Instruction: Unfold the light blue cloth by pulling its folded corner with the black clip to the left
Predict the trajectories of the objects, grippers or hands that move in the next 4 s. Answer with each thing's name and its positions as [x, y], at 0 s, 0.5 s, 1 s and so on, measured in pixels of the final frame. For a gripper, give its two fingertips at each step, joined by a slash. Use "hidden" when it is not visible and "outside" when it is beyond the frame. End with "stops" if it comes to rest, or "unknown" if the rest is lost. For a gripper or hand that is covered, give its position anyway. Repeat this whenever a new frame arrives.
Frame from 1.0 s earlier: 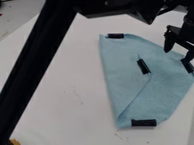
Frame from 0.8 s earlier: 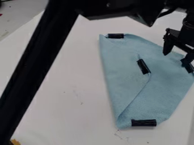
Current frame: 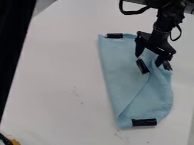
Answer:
light blue cloth with black clips: [137, 78] [138, 78] [139, 78] [139, 78] [140, 78] [140, 79] [140, 79] [138, 81] [129, 81]
black robot gripper: [137, 57]/[157, 67] [146, 51]/[165, 62] [145, 49]/[164, 60] [136, 56]/[155, 65] [139, 62]/[150, 66] [141, 66]/[146, 67] [140, 68]/[143, 68] [116, 61]/[119, 62] [76, 65]/[79, 65]

